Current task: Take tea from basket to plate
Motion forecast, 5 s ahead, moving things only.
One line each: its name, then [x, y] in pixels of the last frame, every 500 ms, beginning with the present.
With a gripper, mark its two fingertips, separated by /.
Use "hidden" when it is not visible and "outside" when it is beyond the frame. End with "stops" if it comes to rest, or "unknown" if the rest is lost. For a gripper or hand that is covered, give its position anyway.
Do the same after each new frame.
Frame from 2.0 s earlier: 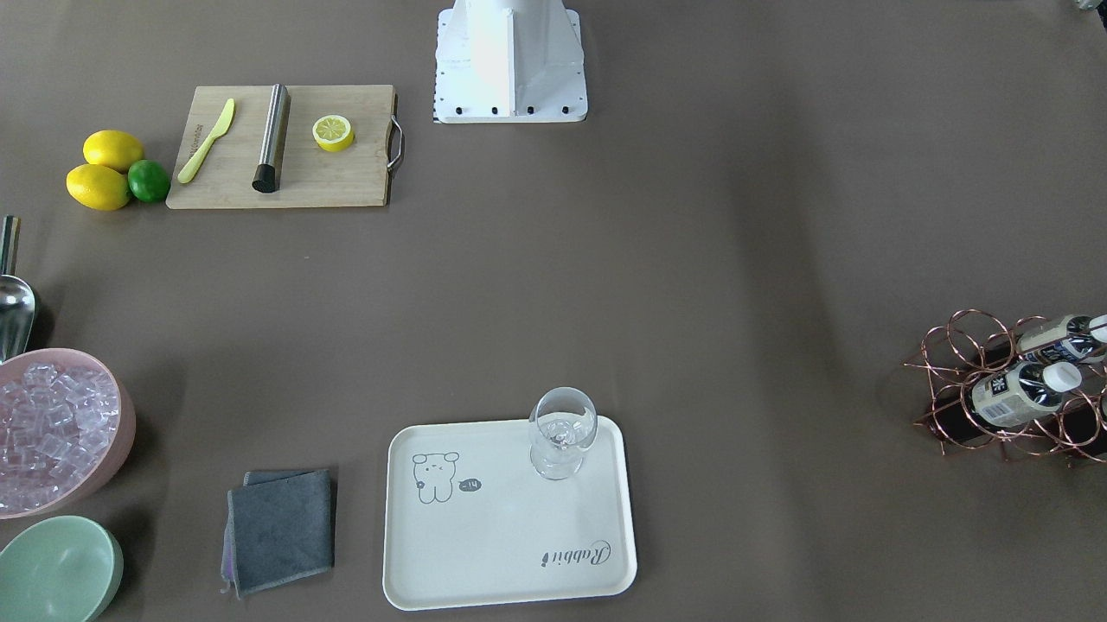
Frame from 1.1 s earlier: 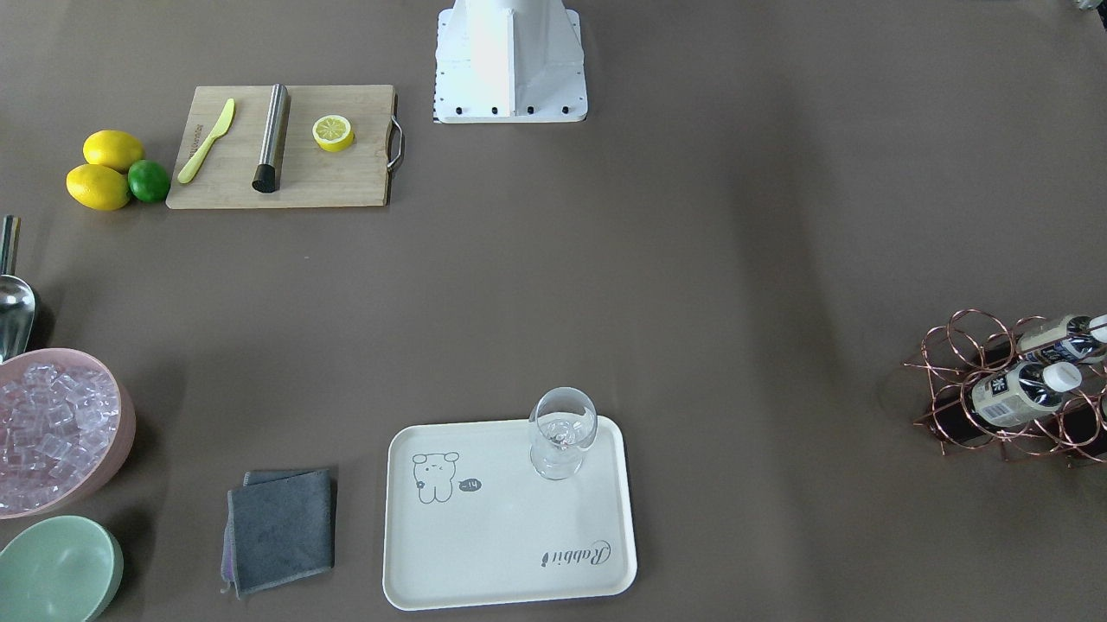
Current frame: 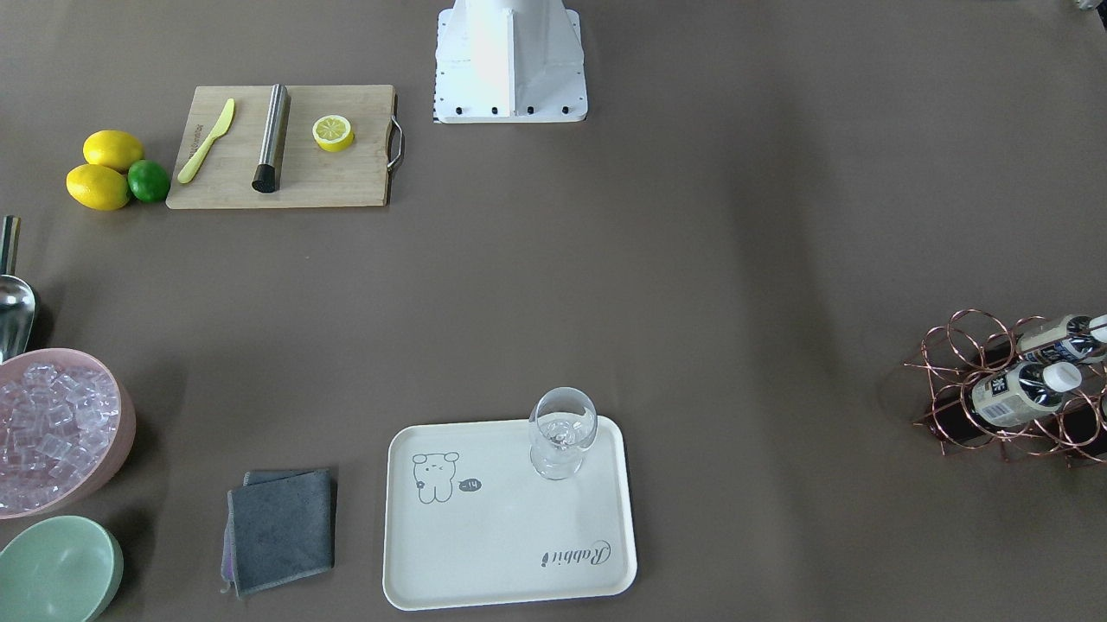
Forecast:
robot's right gripper: outside outside outside outside outside outside [47, 234]/outside [161, 220]/[91, 267] [249, 204]/[188, 257] [248, 205]/[190, 257] [238, 210]/[181, 263]

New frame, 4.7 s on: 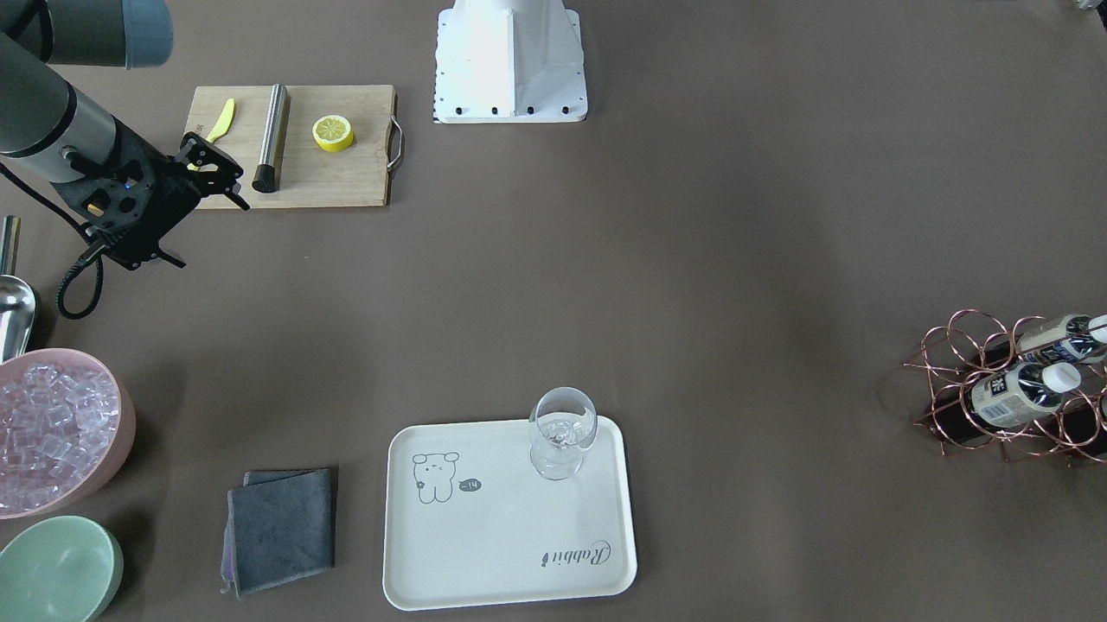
copper wire basket: [1027, 384] [1027, 366] [920, 326] [757, 275] [650, 247] [570, 227] [544, 223] [532, 227] [530, 238] [528, 248] [529, 249]
tea bottle with white cap: [1003, 401] [1011, 396] [895, 361] [716, 310] [603, 280] [519, 258] [493, 254] [480, 258] [477, 268] [475, 278] [473, 279]
tea bottle with white cap: [1045, 346] [1043, 328] [932, 284] [763, 228] [655, 204] [575, 191] [548, 189] [535, 194] [533, 205] [530, 215] [528, 217]
tea bottle with white cap: [1104, 423] [1104, 404] [1007, 356] [859, 294] [747, 267] [657, 253] [626, 249] [611, 253] [609, 264] [606, 274] [604, 275]
robot's left gripper: outside outside [1063, 179]/[1079, 199] [887, 152]/[900, 172] [718, 131]/[727, 151] [622, 122]/[628, 140] [572, 127]/[578, 145] [560, 150]/[564, 168] [555, 168]/[560, 186] [551, 172]/[555, 190] [536, 162]/[540, 180]

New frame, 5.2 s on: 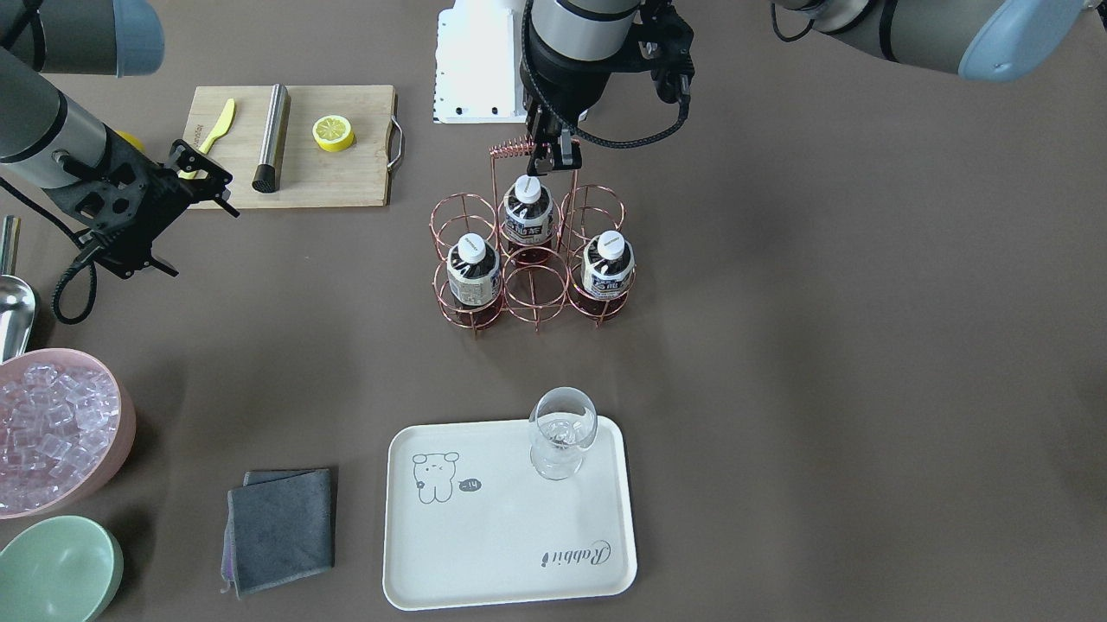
robot's right gripper: [236, 210]/[181, 266] [230, 217]/[173, 273] [235, 218]/[178, 276] [227, 231]/[162, 288] [244, 217]/[178, 277] [269, 202]/[204, 263] [329, 187]/[273, 250] [397, 172]/[353, 235] [451, 181]/[409, 240] [467, 199]/[427, 254] [474, 208]/[441, 255]

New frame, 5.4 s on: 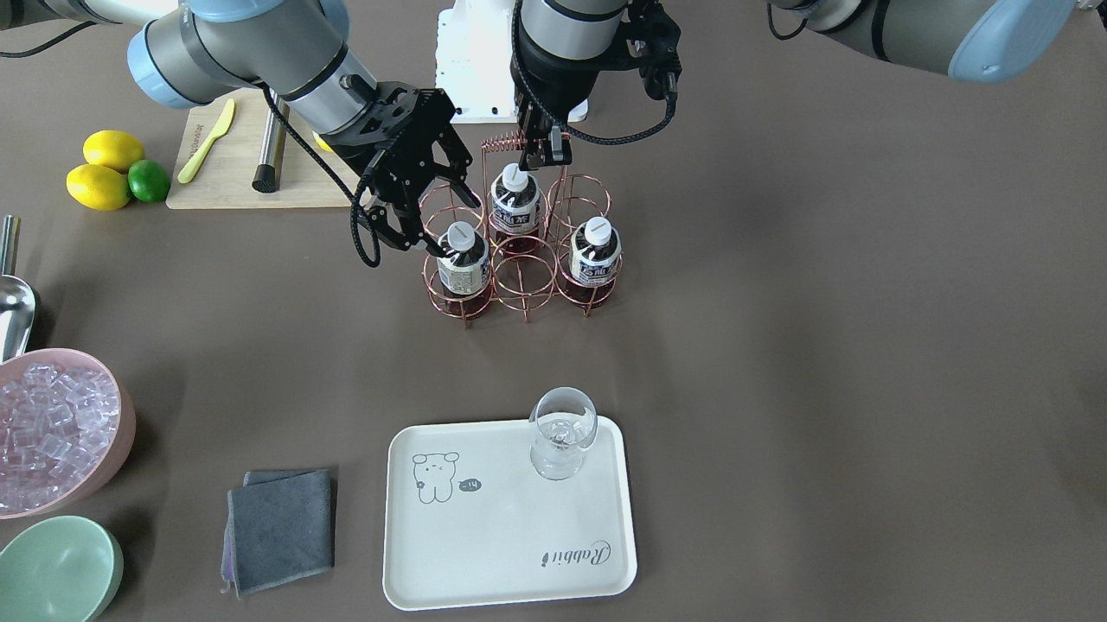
tea bottle with white cap: [462, 268] [462, 268] [462, 268] [462, 268] [461, 267] [460, 266] [460, 255] [458, 244] [450, 244] [445, 242] [442, 239]
robot's right gripper: [474, 211]/[443, 255] [472, 221]/[445, 260] [474, 229]/[449, 263] [475, 227]/[451, 260] [473, 231]/[453, 258] [469, 230]/[454, 251] [467, 211]/[453, 232] [467, 199]/[453, 221] [452, 202]/[438, 225] [442, 199]/[426, 223] [444, 180]/[426, 207]

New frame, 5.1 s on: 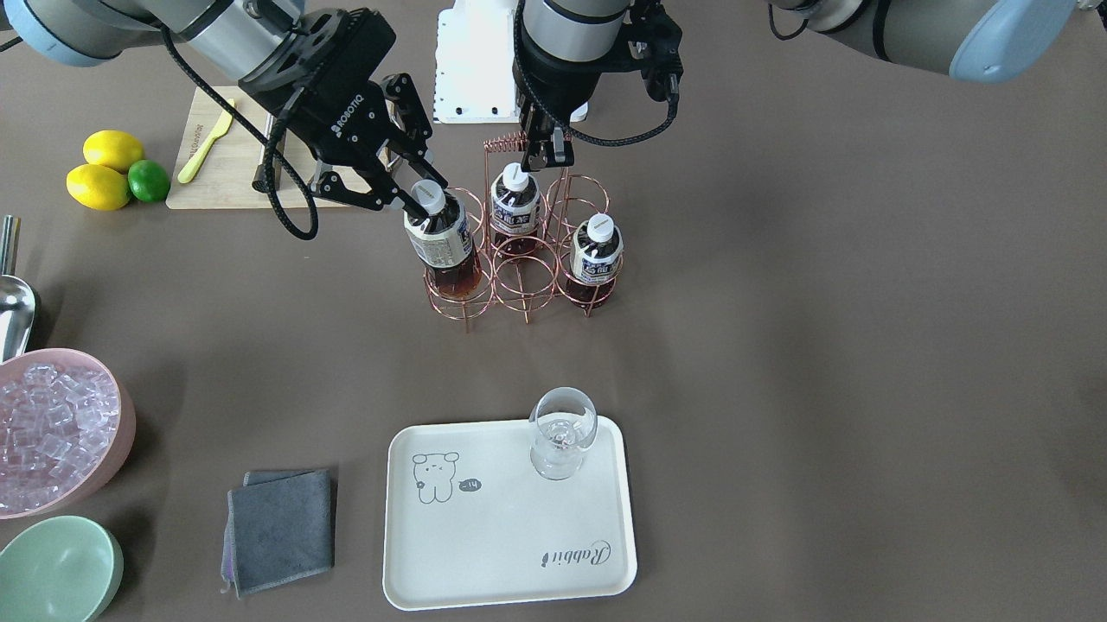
copper wire basket: [521, 238] [521, 238] [520, 241] [526, 244] [676, 262] [826, 280] [938, 256] [989, 286] [1027, 328] [1045, 362] [1033, 385]
tea bottle with white cap: [441, 238] [426, 249] [418, 297] [416, 366] [431, 431] [446, 496] stops
tea bottle with white cap: [515, 207] [515, 207] [518, 209] [530, 211] [678, 226] [826, 240] [944, 222] [1001, 254] [1046, 299] [1065, 333] [1047, 352]
tea bottle with white cap: [595, 259] [595, 259] [597, 261] [608, 265] [770, 280] [932, 294] [1031, 290] hidden hidden hidden hidden
robot's left gripper: [528, 157]/[532, 174] [530, 158]/[535, 176] [541, 157]/[545, 174] [624, 139]/[631, 157] [749, 136]/[759, 154] [924, 150]/[935, 169] [1063, 158]/[1071, 176] outside outside outside outside
robot's right gripper: [444, 175]/[426, 202] [426, 189]/[404, 218] [416, 287]/[391, 318] [432, 396]/[408, 428] [422, 462]/[398, 493] [448, 475]/[424, 505] [465, 467]/[444, 494] [450, 465]/[429, 492] [447, 462]/[427, 488] [455, 453]/[434, 481] [470, 417]/[417, 490]

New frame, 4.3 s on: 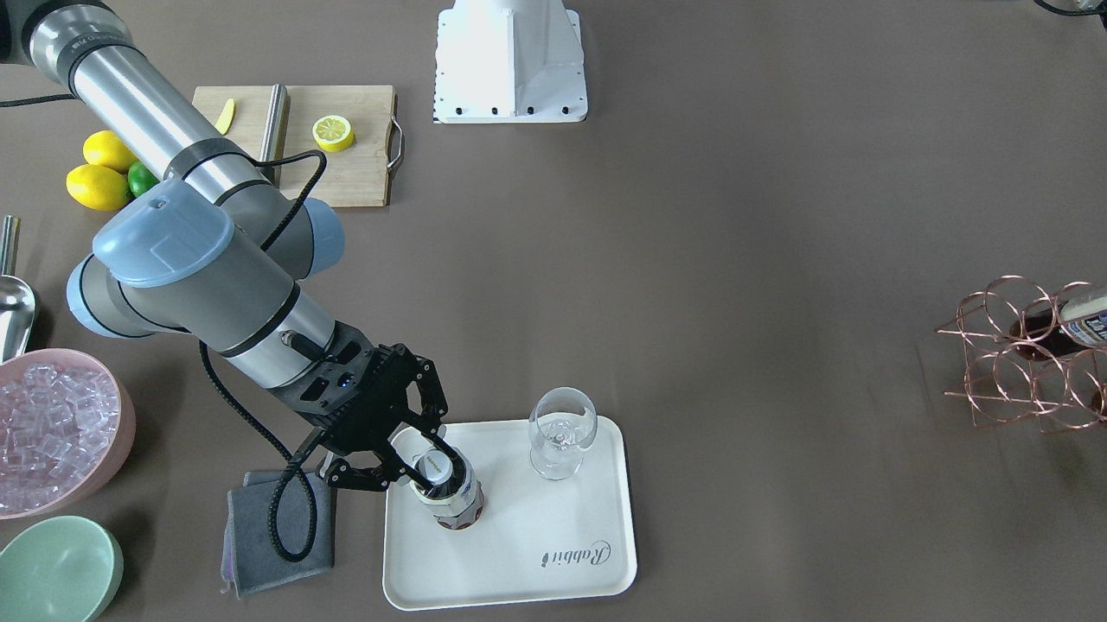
copper wire basket: [1050, 352] [1038, 375] [1026, 398] [1017, 408] stops
tea bottle with white cap: [1072, 325] [1055, 344] [1037, 363] stops
robot's right gripper: [451, 457]/[431, 483] [467, 428]/[422, 489] [472, 404]/[416, 479] [418, 371]/[351, 447] [280, 326]/[195, 396] [121, 317]/[24, 366] outside outside outside outside outside

